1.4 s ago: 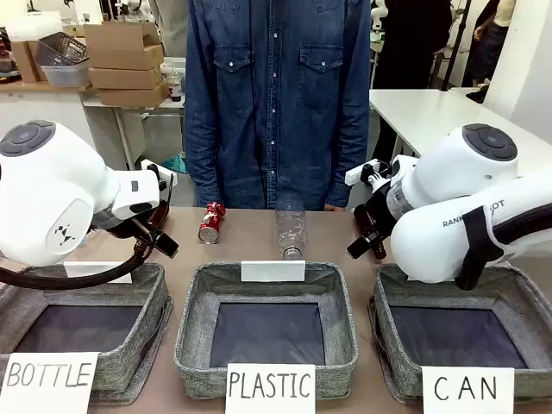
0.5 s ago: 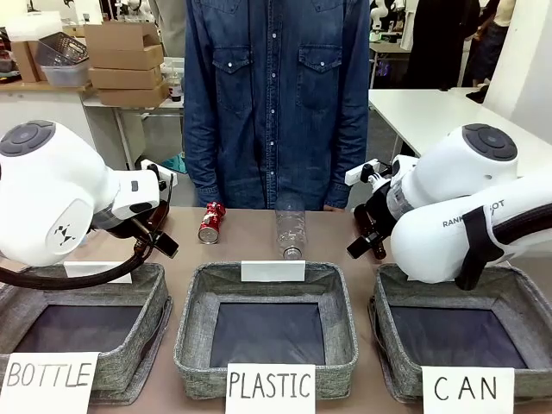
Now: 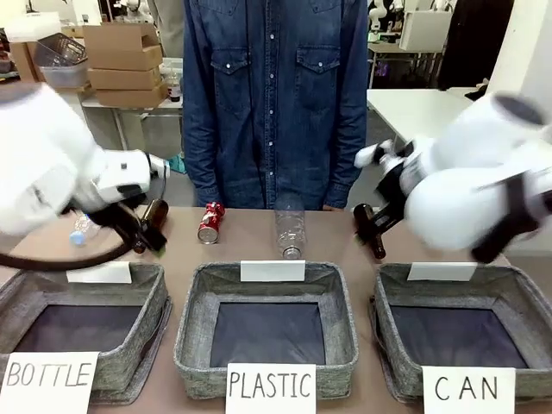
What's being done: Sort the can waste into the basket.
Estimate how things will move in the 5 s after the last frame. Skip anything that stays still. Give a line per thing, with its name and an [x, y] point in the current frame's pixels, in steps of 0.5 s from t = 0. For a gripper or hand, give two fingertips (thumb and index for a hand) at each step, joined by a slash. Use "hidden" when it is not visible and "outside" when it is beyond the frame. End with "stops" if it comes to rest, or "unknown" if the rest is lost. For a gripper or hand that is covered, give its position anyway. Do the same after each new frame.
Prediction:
brown glass bottle: [369, 229] [369, 229] [369, 229] [369, 229] [369, 229] [369, 229] [368, 229] [314, 175] [271, 59] [268, 65] [216, 113]
hand on the left: outside outside outside outside outside outside outside outside outside [236, 114]/[242, 136] [207, 145]/[197, 165]
hand on the right: [324, 210]/[329, 217] [325, 210]/[330, 217] [326, 210]/[331, 217] [324, 210]/[330, 216] [327, 204]/[339, 210] [349, 193]/[367, 208] [350, 216]/[373, 224] [301, 163]/[323, 189] [285, 53]/[250, 68] [283, 59]/[248, 73] [298, 116]/[279, 127]
robot's left gripper: [163, 258]/[134, 240] [125, 191]/[87, 175] [126, 179]/[109, 179] [21, 147]/[58, 186] [35, 152]/[66, 198] [21, 148]/[57, 196] stops
robot's right gripper: [384, 226]/[356, 243] [441, 185]/[408, 200] [436, 186]/[415, 185] [482, 182]/[511, 137] [480, 190]/[499, 138] [481, 190]/[506, 135] [459, 200]/[441, 169] [510, 217]/[497, 179] outside [491, 212]/[453, 192] [467, 236]/[429, 219]

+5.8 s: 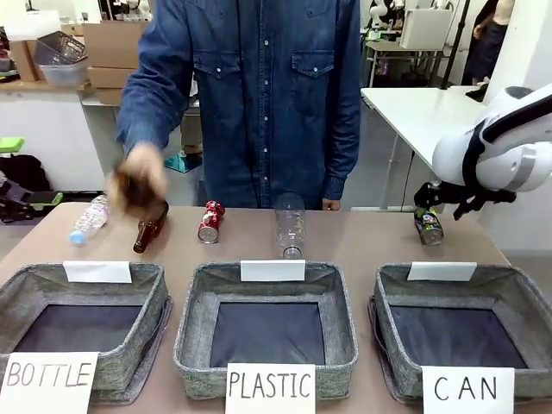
brown glass bottle: [134, 191] [98, 288] [81, 326] stops
black and green soda can: [429, 226] [429, 227] [429, 227] [429, 228] [434, 225] [462, 211] [488, 223] [507, 248] [505, 274] [501, 320] [464, 339]
small water bottle with blue cap: [92, 220] [92, 220] [92, 220] [92, 220] [92, 220] [92, 220] [92, 220] [92, 220] [92, 220] [99, 215] [134, 187]
hand on the left: [160, 195]/[123, 212] [117, 282]/[81, 308] [138, 269]/[114, 289] [201, 189]/[195, 191] [205, 205]/[200, 213] [205, 205]/[200, 213] [210, 204]/[205, 213] [214, 193]/[209, 204] [172, 180]/[162, 191] [116, 214]/[85, 216] [148, 186]/[120, 189]
hand on the right: [323, 209]/[329, 213] [322, 208]/[328, 212] [318, 209]/[324, 213] [311, 210]/[317, 216] [304, 207]/[309, 213] [306, 208]/[311, 214] [311, 209]/[316, 215] stops
robot's right gripper: [454, 219]/[420, 215] [443, 233]/[410, 227] [440, 233]/[416, 229] [434, 235]/[421, 232] [435, 233]/[421, 230] [458, 208]/[445, 206] [515, 257]/[513, 265] [507, 246]/[515, 261] [504, 244]/[519, 273] [504, 240]/[520, 271] [501, 238]/[518, 272]

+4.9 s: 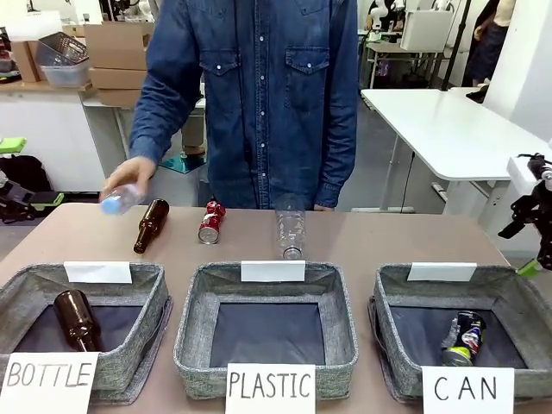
small water bottle with blue cap: [124, 197] [173, 151] [222, 105] [251, 114] [250, 205] [249, 296] [248, 332] stops
hand on the left: [141, 195]/[107, 198] [177, 150]/[171, 154] [213, 105]/[236, 109] [236, 109]/[269, 118] [241, 187]/[257, 204] [246, 265]/[244, 291] [232, 234]/[226, 254] [211, 187]/[207, 196] [205, 204]/[200, 212] [206, 205]/[201, 213] [210, 205]/[205, 213]
hand on the right: [315, 210]/[320, 216] [316, 210]/[322, 217] [318, 210]/[323, 217] [319, 210]/[325, 217] [320, 209]/[326, 215] [321, 208]/[327, 214] [317, 208]/[322, 214] [308, 209]/[314, 215] [303, 208]/[308, 214] [295, 210]/[303, 217] [283, 215]/[297, 222]
robot's left gripper: [23, 149]/[59, 196] [23, 149]/[59, 196] [23, 149]/[59, 196] [23, 149]/[59, 196] [23, 149]/[59, 196] [23, 149]/[59, 196] [57, 156]/[82, 202] [26, 135]/[48, 181] outside [100, 154]/[98, 191] [121, 155]/[110, 188]
robot's right gripper: [503, 237]/[521, 272] [477, 240]/[486, 251] [482, 210]/[490, 174] [485, 206]/[497, 163] stops

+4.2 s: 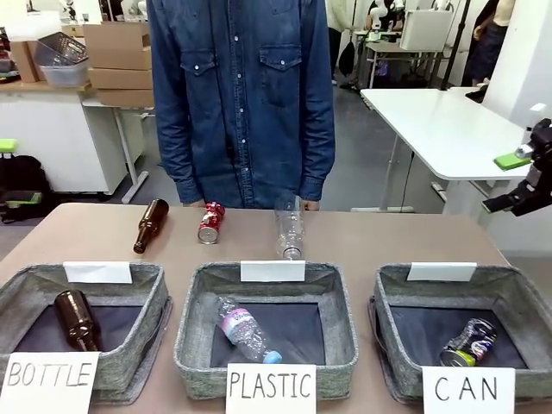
small water bottle with blue cap: [247, 330] [247, 330] [247, 330] [247, 330] [247, 330] [247, 330] [247, 330] [244, 330] [233, 326] [225, 321] [225, 321]
large clear plastic bottle: [291, 227] [291, 227] [291, 227] [289, 215] [277, 154] [265, 92] [262, 178] [270, 297] [277, 328] stops
hand on the right: [302, 207]/[307, 214] [290, 212]/[301, 219] [278, 217]/[294, 224] [270, 209]/[285, 217] [277, 148]/[265, 161] [284, 88]/[245, 105] [272, 155]/[265, 174] [268, 271]/[290, 292] [285, 239]/[295, 255] [299, 179]/[299, 187] [301, 200]/[305, 206]
robot's left gripper: [18, 150]/[37, 195] [115, 155]/[110, 190] [155, 161]/[134, 186] [195, 184]/[170, 203] [117, 145]/[111, 179] [73, 156]/[74, 192] [76, 154]/[76, 190] [66, 151]/[67, 190] [141, 158]/[124, 188] [195, 185]/[168, 205] [210, 193]/[181, 207]

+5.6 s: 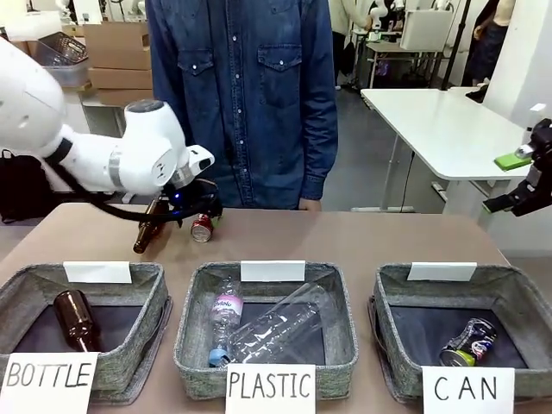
crushed red soda can: [205, 222] [210, 222] [212, 223] [216, 210] [220, 198] [200, 188] [85, 187] [36, 184] [33, 180] hidden hidden
brown glass bottle: [152, 224] [152, 224] [152, 224] hidden hidden hidden [245, 86] [204, 144] [135, 239] [113, 304] [116, 320]
hand on the left: outside outside [152, 191]/[134, 199] outside outside outside [234, 75]/[266, 85] [202, 131]/[214, 147] [150, 224]/[127, 250] [133, 291]/[110, 319] [148, 247]/[133, 264]
hand on the right: [300, 208]/[306, 214] [309, 209]/[314, 215] [311, 210]/[317, 216] [311, 210]/[316, 216] [310, 210]/[315, 216] [310, 209]/[315, 216] [310, 209]/[315, 216] stops
robot's left gripper: [215, 226]/[183, 226] [220, 228]/[211, 228] [216, 232]/[215, 232] [224, 229]/[208, 229] [222, 206]/[206, 208] [232, 206]/[221, 206] [78, 216]/[96, 218] [36, 209]/[59, 214] [36, 210]/[58, 215] outside outside

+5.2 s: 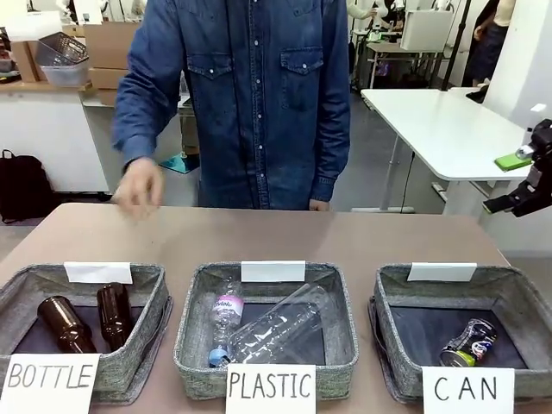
crushed red soda can: hidden hidden [200, 199] [176, 204] [273, 219] [411, 230] [451, 253] [447, 290] [442, 326] stops
robot's left gripper: outside outside/[15, 186] [120, 252]/[154, 234] [157, 252]/[188, 230] [209, 264]/[233, 242] [427, 246]/[432, 228] [447, 297]/[447, 282] [453, 293]/[452, 274] [451, 291]/[450, 264] [413, 240]/[410, 221] [200, 205]/[209, 205]
robot's right gripper: [487, 207]/[497, 165] [487, 207]/[497, 165] [501, 207]/[514, 164] [510, 209]/[524, 165] [517, 213]/[523, 172] outside outside outside outside outside [489, 194]/[485, 156]

